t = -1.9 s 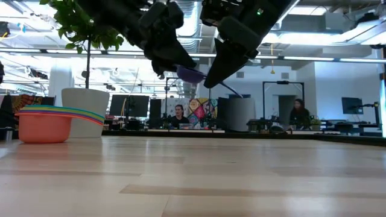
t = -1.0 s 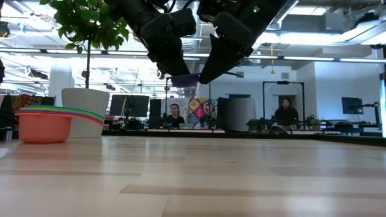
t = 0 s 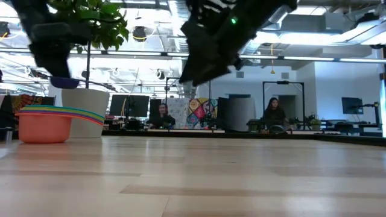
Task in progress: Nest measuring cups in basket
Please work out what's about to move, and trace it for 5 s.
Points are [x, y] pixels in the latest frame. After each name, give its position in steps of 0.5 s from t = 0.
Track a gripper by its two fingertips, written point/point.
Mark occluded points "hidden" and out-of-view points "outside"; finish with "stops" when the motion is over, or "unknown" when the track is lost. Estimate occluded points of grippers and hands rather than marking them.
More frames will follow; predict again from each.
purple measuring cup: [71, 83] [52, 102] [48, 110] [48, 111] [48, 111] [48, 111] [46, 111] [44, 110] stops
stack of colorful measuring cups: [51, 124] [51, 124] [50, 124] [50, 124] [50, 124] [50, 124] [47, 124] [44, 124] stops
robot's left gripper: [71, 87]/[71, 87] [47, 105]/[48, 105] [46, 107]/[47, 105] [63, 92]/[66, 89] [91, 93]/[94, 91] [94, 109]/[97, 112] [94, 117]/[96, 118] [90, 103]/[88, 102] [64, 95]/[61, 95] [64, 116]/[64, 116] [84, 105]/[84, 105]
robot's right gripper: [179, 81]/[192, 84] [169, 88]/[183, 92] [165, 83]/[180, 88] [162, 83]/[177, 90] [154, 71]/[169, 80] [159, 70]/[174, 78] stops

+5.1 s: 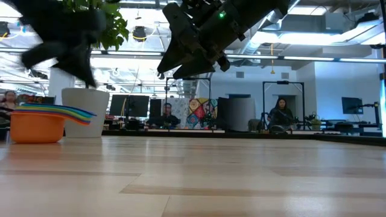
purple measuring cup: [43, 110] [43, 110] [43, 110] [42, 110] [41, 110] [40, 110] [40, 110] [47, 109] [63, 110] [82, 111] [98, 112]
stack of colorful measuring cups: [42, 124] [42, 124] [42, 124] [42, 124] [41, 123] [40, 123] [40, 123] [47, 122] [63, 123] [83, 124] [98, 124]
robot's left gripper: [97, 90]/[97, 90] [102, 109]/[102, 109] [96, 125]/[96, 125] [86, 118]/[86, 118] [81, 103]/[81, 103] [46, 84]/[46, 84] [6, 98]/[6, 98] [17, 107]/[17, 107] [34, 111]/[34, 111] [54, 114]/[54, 114] [74, 112]/[74, 112]
robot's right gripper: [159, 71]/[175, 79] [159, 72]/[175, 79] [162, 77]/[178, 83] [162, 76]/[177, 82] [152, 72]/[168, 83] [105, 92]/[118, 110] [105, 87]/[119, 108] [106, 94]/[121, 112] [122, 89]/[139, 102] [121, 92]/[138, 105] [119, 92]/[133, 101]

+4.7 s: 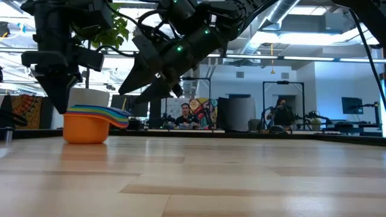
purple measuring cup: [90, 112] [103, 112] [106, 112] [106, 112] [107, 114] [109, 115] stops
stack of colorful measuring cups: [90, 124] [103, 124] [106, 124] stops
robot's left gripper: [63, 114]/[63, 114] [83, 109]/[83, 109] [91, 100]/[91, 100] [94, 81]/[94, 81] [90, 68]/[90, 68] [87, 68]/[87, 68] [87, 68]/[87, 68] [76, 91]/[76, 91] [116, 72]/[116, 72] [121, 93]/[121, 93] [116, 104]/[116, 104]
robot's right gripper: [119, 92]/[135, 103] [125, 101]/[141, 107] [124, 101]/[141, 108] [98, 79]/[118, 87] [114, 118]/[132, 117] [111, 110]/[131, 112] [114, 106]/[133, 110] [118, 108]/[137, 114] [119, 109]/[139, 114] [131, 105]/[149, 112] [132, 105]/[150, 112]

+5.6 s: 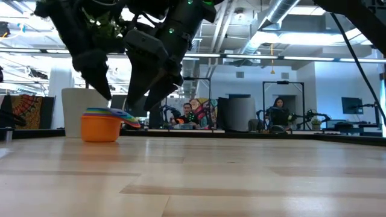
purple measuring cup: [105, 114] [105, 114] [105, 114] [106, 114] [115, 114] stops
stack of colorful measuring cups: [104, 125] [104, 125] [104, 125] [106, 125] [114, 125] stops
robot's left gripper: [112, 101]/[112, 101] [90, 98]/[90, 98] [101, 124]/[101, 124] [108, 123]/[108, 123] [109, 122]/[109, 122] [105, 109]/[105, 109] [85, 103]/[86, 100] [80, 98]/[86, 84] [78, 90]/[80, 77] [83, 96]/[84, 80] [88, 96]/[93, 82]
robot's right gripper: [131, 105]/[148, 111] [139, 104]/[156, 106] [142, 126]/[156, 123] [129, 127]/[144, 127] [126, 125]/[140, 126] [134, 120]/[147, 121] [152, 129]/[162, 127] [142, 120]/[150, 125] [136, 85]/[146, 89] [179, 63]/[188, 75] [182, 33]/[191, 45]

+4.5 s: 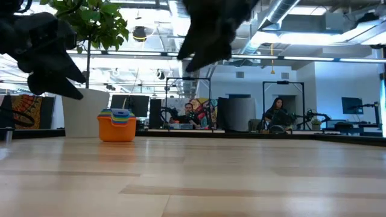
robot's left gripper: [83, 96]/[84, 80] [88, 96]/[93, 82] [87, 112]/[99, 99] [74, 120]/[85, 103] [83, 115]/[97, 100] [98, 125]/[114, 105] [98, 125]/[112, 109] [101, 131]/[117, 111] [106, 97]/[121, 67] [95, 116]/[112, 95] [98, 125]/[118, 106]
robot's right gripper: [179, 63]/[188, 75] [182, 33]/[191, 45] [187, 51]/[195, 61] [195, 28]/[203, 43] [220, 41]/[228, 52] [223, 53]/[227, 68] [226, 67]/[232, 75] [230, 68]/[237, 75] [226, 56]/[233, 66] [224, 37]/[230, 54] [236, 17]/[241, 36]

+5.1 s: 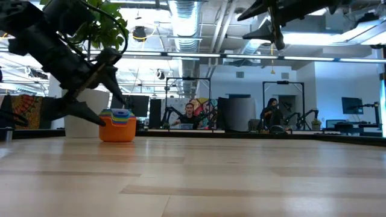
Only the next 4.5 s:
purple measuring cup: [118, 115] [118, 115] [119, 115] [123, 115] [126, 115] [128, 116] [112, 86] [84, 35] [17, 11] hidden
stack of colorful measuring cups: [117, 126] [117, 126] [118, 126] [121, 126] [122, 125] [124, 125] [107, 97] [79, 51] [17, 33] hidden
robot's left gripper: [105, 125]/[124, 105] [118, 140]/[141, 115] [129, 141]/[149, 118] [135, 137]/[147, 123] [137, 134]/[143, 127] [140, 131]/[143, 127] [151, 109]/[153, 104] [45, 12]/[44, 2] outside outside
robot's right gripper: [236, 19]/[242, 37] [240, 25]/[244, 42] [242, 26]/[245, 43] [243, 29]/[246, 45] [243, 29]/[246, 45] [243, 29]/[246, 45] [241, 29]/[244, 46] [220, 19]/[224, 40] outside/[202, 19] outside/[163, 14]

